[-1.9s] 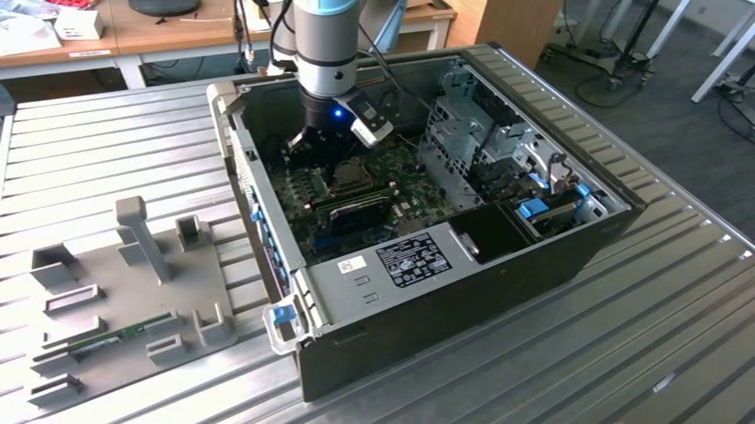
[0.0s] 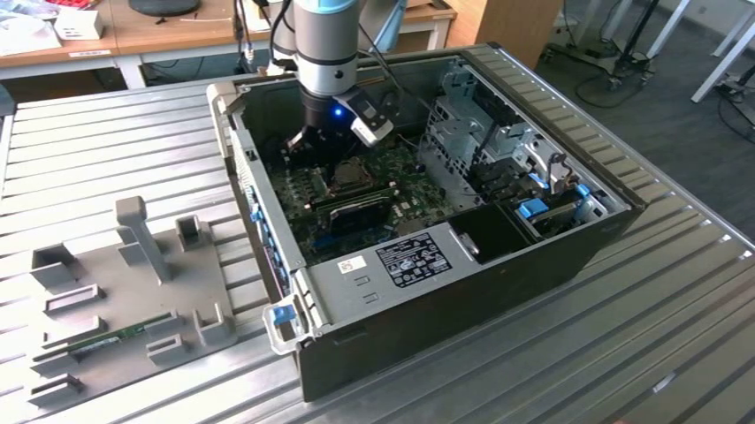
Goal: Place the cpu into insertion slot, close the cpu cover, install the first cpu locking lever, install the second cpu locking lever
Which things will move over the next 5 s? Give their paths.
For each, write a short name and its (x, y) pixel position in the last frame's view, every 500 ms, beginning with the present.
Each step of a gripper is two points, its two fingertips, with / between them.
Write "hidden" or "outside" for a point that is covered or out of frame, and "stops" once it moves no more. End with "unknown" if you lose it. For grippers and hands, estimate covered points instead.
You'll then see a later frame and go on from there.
gripper: (331, 178)/(331, 178) (331, 176)/(331, 176) (331, 172)/(331, 172) (331, 166)/(331, 166) (331, 165)/(331, 165) (333, 164)/(333, 165) (340, 163)/(340, 163) (347, 161)/(347, 161) stops

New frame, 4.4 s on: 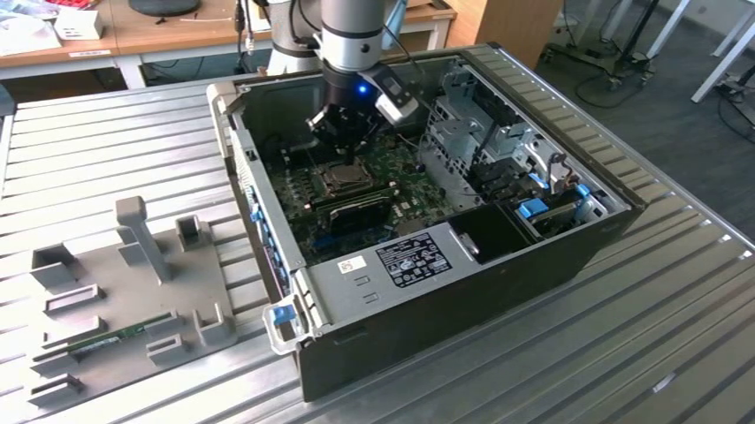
gripper: (349, 161)/(349, 161) (349, 162)/(349, 162) (349, 162)/(349, 162) (347, 162)/(347, 162) (342, 164)/(342, 164) (337, 166)/(337, 166) (332, 167)/(332, 168) (326, 169)/(326, 169) stops

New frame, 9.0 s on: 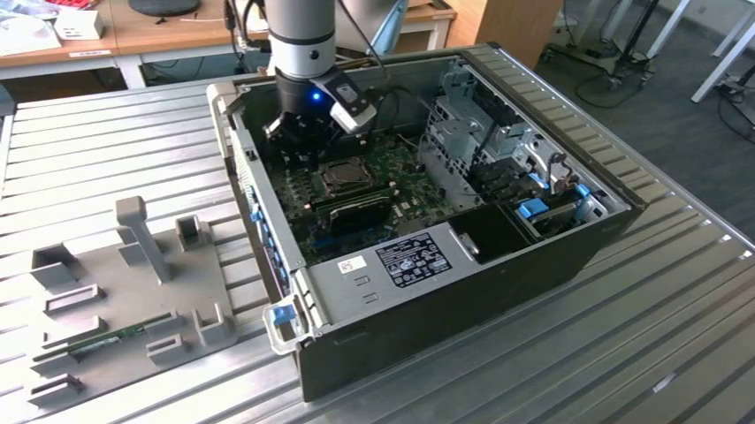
gripper: (315, 168)/(315, 168) (313, 168)/(313, 168) (310, 167)/(310, 167) (307, 164)/(307, 164) (307, 163)/(307, 163) (307, 163)/(307, 163) (306, 160)/(306, 160) (306, 158)/(306, 158) (305, 156)/(305, 156) stops

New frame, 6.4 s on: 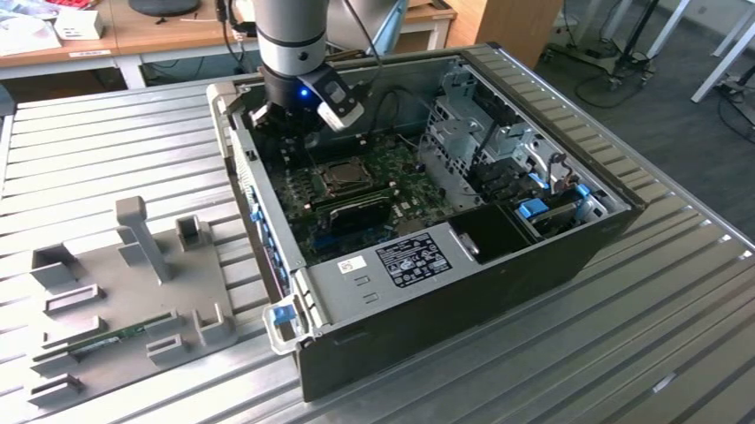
metal cpu locking lever: (307, 148) (308, 148) (310, 146) (315, 145) (326, 146) (334, 148) stops
gripper: (301, 149)/(301, 149) (301, 148)/(301, 149) (304, 148)/(304, 148) (310, 146)/(310, 146) (317, 145)/(316, 145) (323, 143)/(323, 143) (329, 142)/(329, 142) stops

